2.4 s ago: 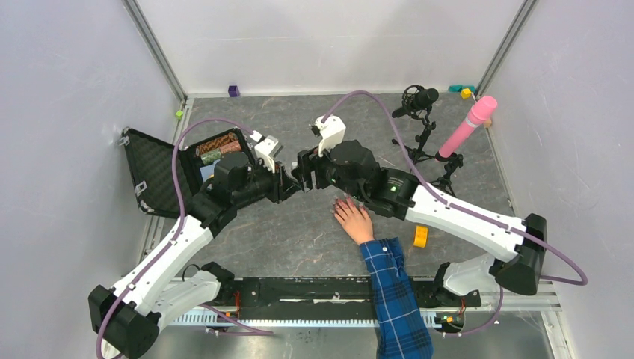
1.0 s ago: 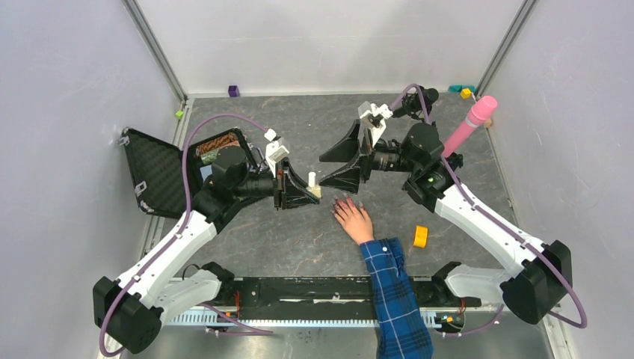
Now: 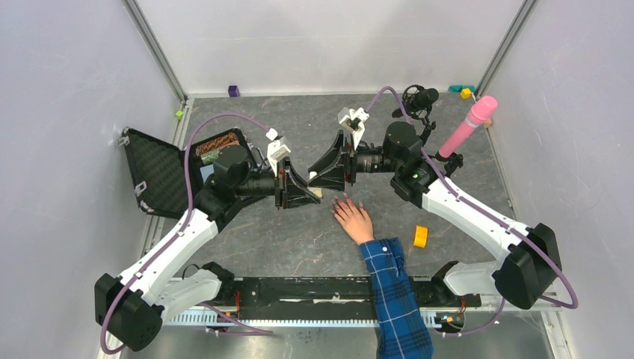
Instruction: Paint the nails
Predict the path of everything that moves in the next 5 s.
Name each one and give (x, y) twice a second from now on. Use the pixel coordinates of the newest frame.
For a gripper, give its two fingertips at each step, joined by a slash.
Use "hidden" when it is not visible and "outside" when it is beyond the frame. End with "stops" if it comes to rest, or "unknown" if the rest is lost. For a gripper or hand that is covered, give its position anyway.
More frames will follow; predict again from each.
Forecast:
nail polish bottle with white cap: (314, 186) (314, 186) (314, 186) (311, 186) (304, 183) (299, 179) (298, 174) (297, 169) (304, 172) (311, 180) (313, 184)
robot's left gripper: (320, 195)/(320, 199) (320, 195)/(320, 199) (319, 195)/(320, 199) (316, 194)/(317, 197) (306, 188)/(309, 190) (300, 187)/(304, 189) (297, 179)/(300, 181) (296, 177)/(300, 178) (311, 181)/(313, 183) (318, 190)/(319, 193) (319, 192)/(320, 196)
robot's right gripper: (308, 182)/(309, 170) (308, 179)/(309, 176) (308, 180)/(309, 178) (305, 181)/(306, 178) (297, 176)/(299, 174) (292, 174)/(294, 172) (293, 179)/(304, 169) (320, 167)/(338, 154) (316, 173)/(325, 155) (311, 172)/(313, 159) (304, 179)/(305, 170)

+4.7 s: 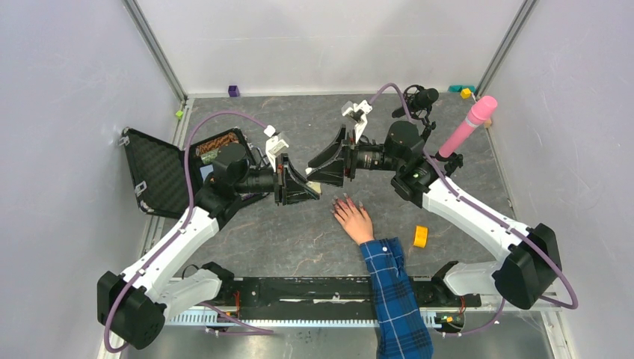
nail polish bottle with white cap: (312, 182) (313, 184) (312, 185) (306, 184) (298, 182) (294, 177) (294, 166) (304, 163) (312, 167) (313, 172) (316, 177)
robot's left gripper: (319, 191)/(320, 195) (319, 193)/(320, 196) (318, 193)/(319, 196) (309, 189)/(312, 192) (303, 187)/(306, 189) (300, 184)/(303, 185) (299, 173)/(302, 175) (313, 166)/(316, 168) (317, 178)/(319, 181) (319, 182)/(320, 185) (321, 186)/(322, 189)
robot's right gripper: (307, 176)/(308, 164) (304, 179)/(305, 172) (305, 175)/(305, 175) (297, 174)/(297, 173) (293, 171)/(293, 171) (289, 168)/(291, 167) (301, 165)/(324, 152) (340, 148)/(363, 133) (339, 161)/(344, 141) (314, 170)/(314, 156) (308, 165)/(309, 157)

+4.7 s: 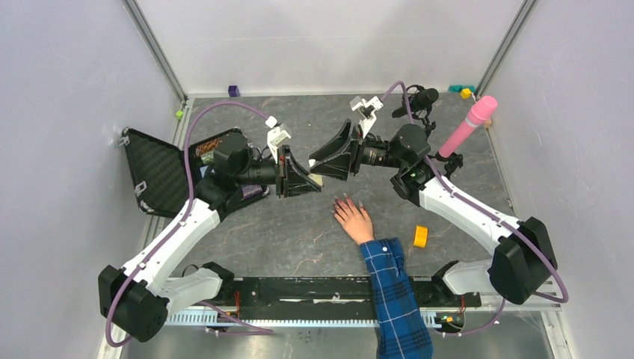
nail polish bottle with white cap: (315, 175) (316, 178) (315, 179) (311, 180) (307, 181) (303, 180) (303, 173) (307, 171) (313, 175) (318, 182) (319, 182)
robot's left gripper: (320, 184)/(321, 187) (321, 186)/(322, 189) (319, 187)/(321, 190) (315, 187)/(317, 189) (309, 187)/(312, 190) (306, 189)/(309, 191) (310, 182)/(313, 184) (311, 179)/(314, 181) (318, 184)/(320, 187) (324, 191)/(325, 195) (324, 191)/(325, 194)
robot's right gripper: (310, 167)/(310, 156) (308, 165)/(309, 158) (308, 167)/(308, 165) (306, 169)/(307, 166) (301, 170)/(303, 168) (298, 171)/(301, 169) (304, 170)/(320, 160) (321, 162)/(348, 145) (325, 161)/(343, 143) (313, 174)/(318, 157) (311, 177)/(312, 171)

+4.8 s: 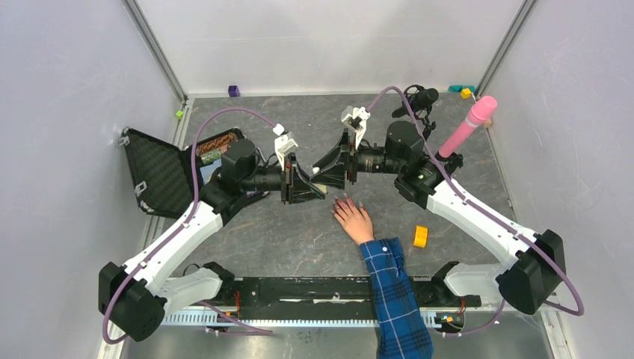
nail polish bottle with white cap: (319, 182) (318, 182) (314, 180) (309, 177) (306, 175) (308, 171) (316, 177) (319, 187) stops
robot's left gripper: (324, 191)/(325, 195) (324, 190)/(325, 193) (319, 184)/(321, 187) (314, 184)/(316, 186) (313, 185)/(316, 187) (313, 179)/(316, 181) (319, 182)/(321, 185) (323, 195)/(324, 198) (324, 197)/(324, 200) (324, 197)/(324, 200) (322, 191)/(324, 194)
robot's right gripper: (311, 178)/(313, 167) (311, 175)/(311, 174) (307, 171)/(308, 170) (302, 169)/(303, 168) (300, 171)/(306, 168) (309, 166)/(336, 150) (325, 155)/(346, 137) (316, 167)/(322, 148) (311, 176)/(315, 162) (310, 178)/(312, 170) (310, 174)/(311, 173)

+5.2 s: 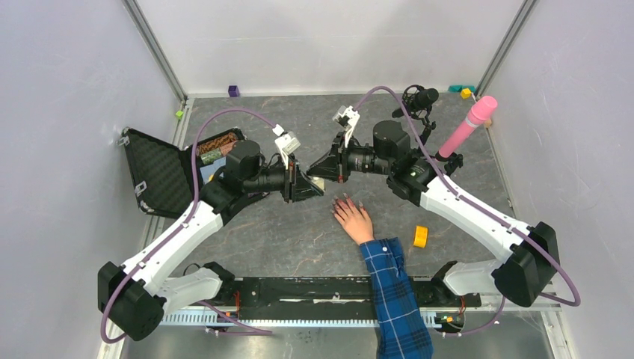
nail polish bottle with white cap: (316, 182) (309, 181) (301, 179) hidden (305, 169) (310, 172) (314, 179) (319, 186) (319, 186) (315, 182) (306, 180)
robot's left gripper: (320, 187)/(322, 190) (314, 187)/(317, 189) (311, 187)/(314, 190) (311, 187)/(314, 189) (311, 178)/(314, 180) (315, 181)/(317, 184) (323, 193)/(324, 196) (325, 197)/(326, 200) (325, 195)/(325, 199) (319, 187)/(321, 190) (311, 185)/(314, 187)
robot's right gripper: (309, 170)/(310, 169) (305, 169)/(307, 168) (303, 168)/(304, 168) (301, 168)/(305, 167) (305, 165)/(328, 155) (333, 152)/(354, 139) (322, 172)/(325, 152) (314, 182)/(313, 170) (313, 178)/(313, 176) (309, 171)/(310, 169) (302, 169)/(304, 168)

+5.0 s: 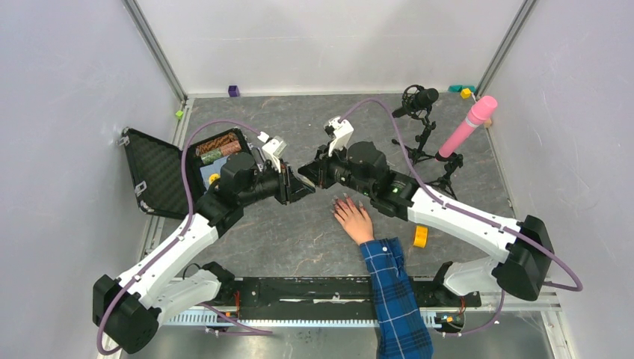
nail polish bottle with white cap: (305, 179) (293, 177) hidden (303, 164) (311, 171) (314, 176) (315, 177) (314, 177) (313, 176) (307, 176) hidden
robot's left gripper: (310, 185)/(313, 187) (304, 187)/(307, 189) (306, 182)/(309, 183) (308, 172)/(311, 174) (318, 180)/(320, 183) (321, 186)/(322, 189) (321, 186)/(322, 190) (322, 186)/(323, 189) (319, 183)/(321, 185) (312, 180)/(315, 182) (307, 180)/(310, 182)
robot's right gripper: (302, 169)/(304, 168) (294, 170)/(297, 169) (295, 169)/(312, 160) (318, 157)/(345, 142) (326, 161)/(346, 143) (318, 170)/(325, 151) (311, 170)/(314, 158) (307, 170)/(308, 167) (307, 166)/(307, 166) (302, 163)/(302, 163) (297, 162)/(297, 162)

